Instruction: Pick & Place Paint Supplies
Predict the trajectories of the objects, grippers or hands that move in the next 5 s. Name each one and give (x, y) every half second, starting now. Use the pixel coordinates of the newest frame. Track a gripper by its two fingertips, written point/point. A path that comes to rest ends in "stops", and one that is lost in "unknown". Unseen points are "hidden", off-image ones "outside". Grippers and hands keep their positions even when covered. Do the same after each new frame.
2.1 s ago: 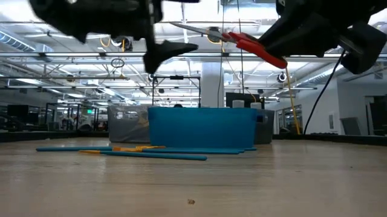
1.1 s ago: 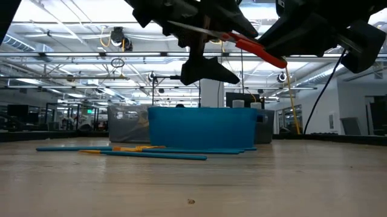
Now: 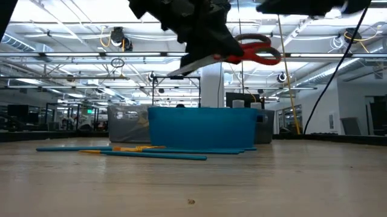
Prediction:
red-handled scissors: (229, 57) (183, 28) (173, 76) (161, 96) (157, 99) (155, 102) (150, 107) (149, 108) (148, 108) (143, 112) (140, 113)
robot's left gripper: (239, 57)/(240, 54) (188, 33)/(189, 31) (177, 78)/(178, 78) (164, 99)/(166, 99) (161, 102)/(162, 102) (158, 107)/(159, 106) (155, 111)/(156, 110) (153, 113)/(155, 112) (153, 113)/(155, 112) (145, 117)/(148, 117) (145, 118)/(147, 117)
robot's right gripper: (260, 23)/(256, 20) outside outside outside outside outside outside outside outside outside outside

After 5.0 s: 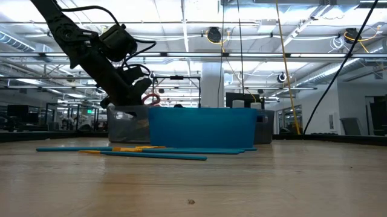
robot's left gripper: (145, 118)/(147, 117) (141, 117)/(151, 115) (153, 91)/(160, 80) (143, 80)/(135, 58) (139, 124)/(131, 118) (136, 150)/(130, 149) (139, 147)/(130, 142) (147, 139)/(145, 139) (142, 140)/(139, 143) (137, 148)/(134, 150) (135, 166)/(133, 170)

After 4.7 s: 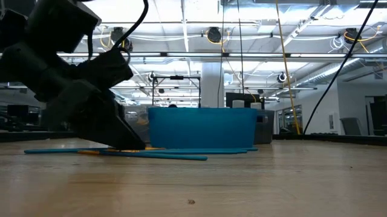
blue paintbrush: (94, 150) (94, 150) (99, 149) (101, 145) (107, 120) (162, 71) (211, 46) (237, 116) hidden hidden hidden
robot's left gripper: (136, 160)/(133, 164) (135, 166)/(133, 170) (136, 168)/(136, 169) (138, 162)/(138, 162) (149, 105)/(149, 105) (199, 32)/(199, 32) (223, 26)/(223, 26) (228, 69)/(228, 69) (228, 71)/(229, 70) (228, 48)/(228, 42) (142, 124)/(127, 127)

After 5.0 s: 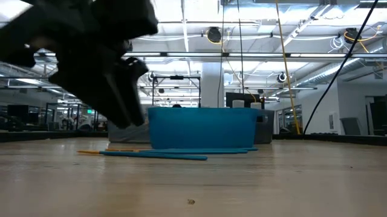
blue paintbrush: (143, 155) (143, 155) (143, 155) (143, 153) (161, 130) (192, 93) (210, 77) (208, 88) (203, 101) hidden (206, 107)
robot's left gripper: (142, 124)/(127, 127) (102, 145)/(91, 150) (89, 156)/(79, 160) (77, 162)/(75, 162) (83, 155)/(83, 155) (128, 111)/(128, 111) (170, 73)/(170, 73) (172, 90)/(172, 90) (168, 103)/(168, 103) (168, 111)/(168, 111) (173, 109)/(173, 109)

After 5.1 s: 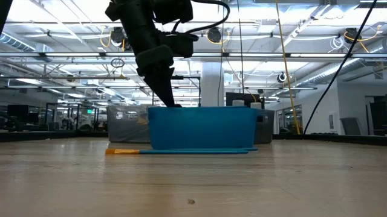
blue paintbrush: (198, 149) (198, 149) (198, 149) (198, 149) (198, 149) (202, 150) (206, 150) (210, 150) stops
robot's left gripper: (173, 109)/(173, 109) (172, 110)/(172, 110) (172, 109)/(172, 109) (172, 110)/(172, 110) (167, 123)/(167, 123) (179, 120)/(179, 120) (174, 122)/(175, 122) (188, 102)/(191, 98) (185, 78)/(180, 65) (137, 138)/(127, 140) (131, 153)/(122, 155)

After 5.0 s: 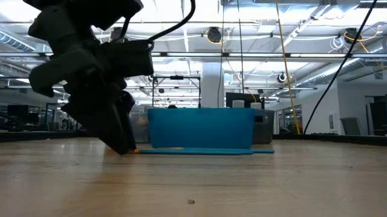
wide flat blue paintbrush: (175, 152) (171, 153) (171, 153) (167, 153) (163, 153) (168, 146) (164, 151) (161, 154) (162, 154) (163, 154) (166, 152)
blue paintbrush: (189, 151) (187, 151) (187, 151) (181, 152) (175, 152) stops
blue paintbrush: (210, 150) (210, 150) (210, 150) (207, 150) (203, 150) stops
robot's left gripper: (131, 153)/(122, 155) (125, 155)/(116, 156) (115, 159)/(110, 161) (110, 161)/(109, 162) (112, 158)/(112, 158) (120, 146)/(119, 146) (121, 145)/(117, 146) (105, 158)/(100, 160) (100, 165)/(95, 169) (95, 169)/(95, 169) (107, 157)/(107, 157)

